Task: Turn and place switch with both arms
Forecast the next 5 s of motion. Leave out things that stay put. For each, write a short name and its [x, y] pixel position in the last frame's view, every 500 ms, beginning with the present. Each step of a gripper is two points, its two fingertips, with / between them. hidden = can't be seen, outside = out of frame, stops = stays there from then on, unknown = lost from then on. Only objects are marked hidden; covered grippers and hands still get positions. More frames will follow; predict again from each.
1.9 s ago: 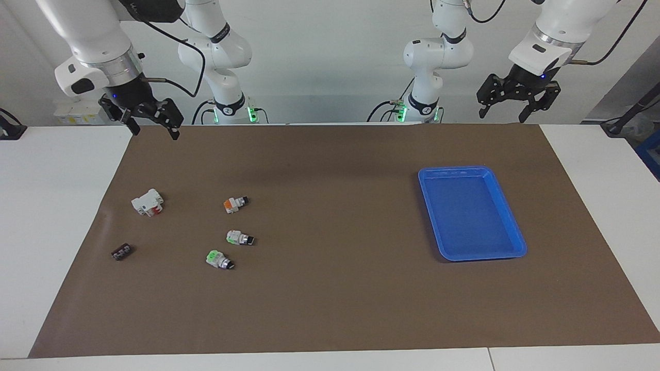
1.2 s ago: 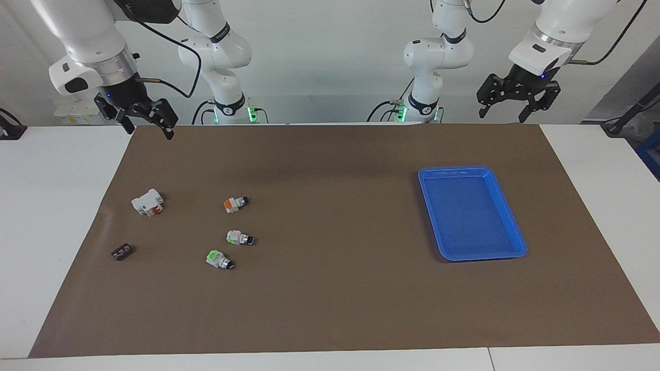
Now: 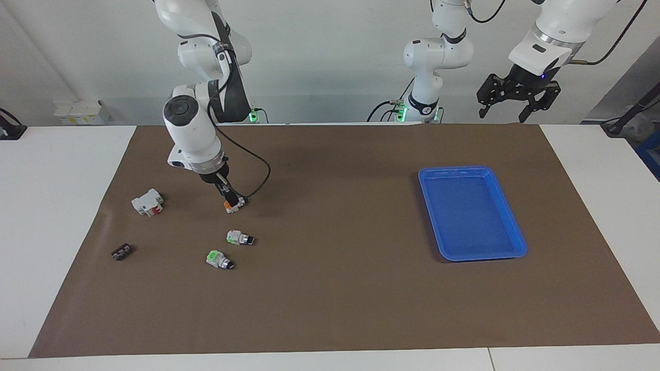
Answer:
orange and white rotary switch: [235, 204] [235, 204] [231, 201] [231, 200] [256, 185] [311, 158] [360, 146] [380, 136] stops
robot's left gripper: [484, 115]/[521, 119] [484, 115]/[521, 119] [484, 115]/[521, 119] [484, 115]/[521, 119] [484, 115]/[521, 119] [484, 115]/[521, 119] [484, 115]/[521, 119] [480, 114]/[517, 117] [461, 107]/[495, 114] [431, 102]/[454, 107] [419, 114]/[427, 115]
robot's right gripper: [220, 185]/[234, 205] [225, 189]/[238, 207] [226, 194]/[236, 208] [229, 198]/[234, 206] [249, 185]/[253, 194] [309, 154]/[310, 166] [359, 142]/[359, 154] [382, 131]/[384, 141] stops

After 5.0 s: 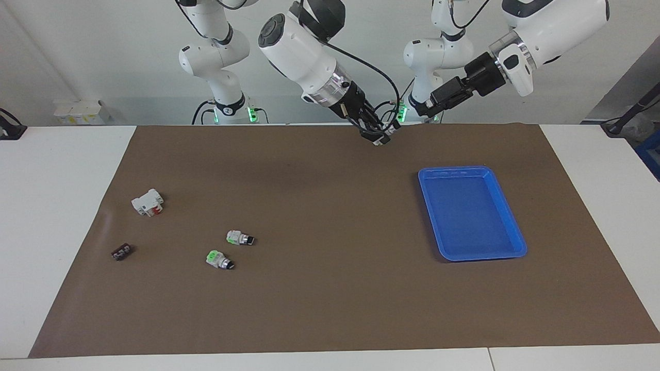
robot's left gripper: [419, 113]/[428, 114] [405, 119]/[410, 119] [395, 123]/[398, 123] [393, 127]/[396, 127] [395, 128]/[396, 128] [394, 128]/[396, 129] [394, 127]/[396, 129] [393, 125]/[395, 128] [393, 123]/[395, 127] stops

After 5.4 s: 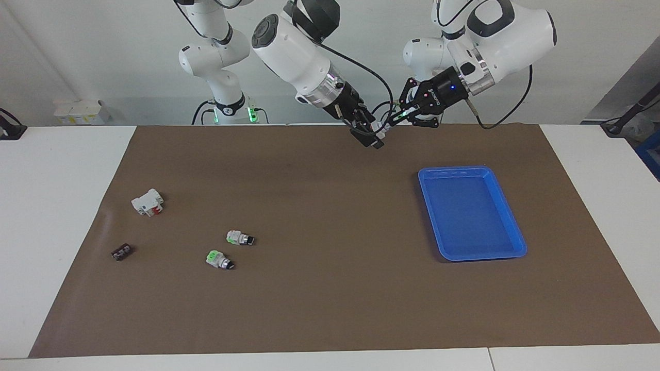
orange and white rotary switch: [383, 130] [410, 146] [434, 160] [448, 175] [456, 188] [457, 194] [455, 192] stops
robot's left gripper: [390, 120]/[393, 124] [417, 138]/[420, 141] [443, 150]/[446, 152] [454, 168]/[456, 170] [461, 183]/[463, 185] [462, 195]/[464, 197] [456, 187]/[458, 189] [455, 184]/[461, 190] [455, 187]/[468, 197] [465, 178]/[496, 195] [467, 168]/[501, 172]
robot's right gripper: [374, 122]/[381, 145] [345, 115]/[357, 136] [288, 128]/[311, 142] [216, 143]/[247, 151] [158, 141]/[190, 150] [138, 139]/[173, 147] [124, 134]/[161, 140] [127, 133]/[163, 140] stops

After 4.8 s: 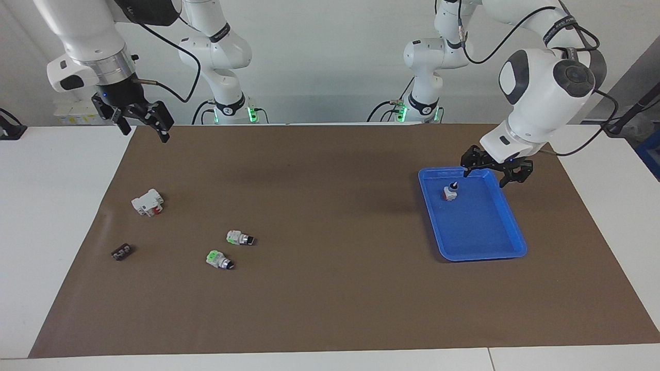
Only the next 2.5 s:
robot's left gripper: [468, 175]/[501, 183] [466, 155]/[502, 158] [477, 134]/[514, 138] [483, 132]/[520, 135] [491, 132]/[528, 134] [492, 131]/[529, 133]

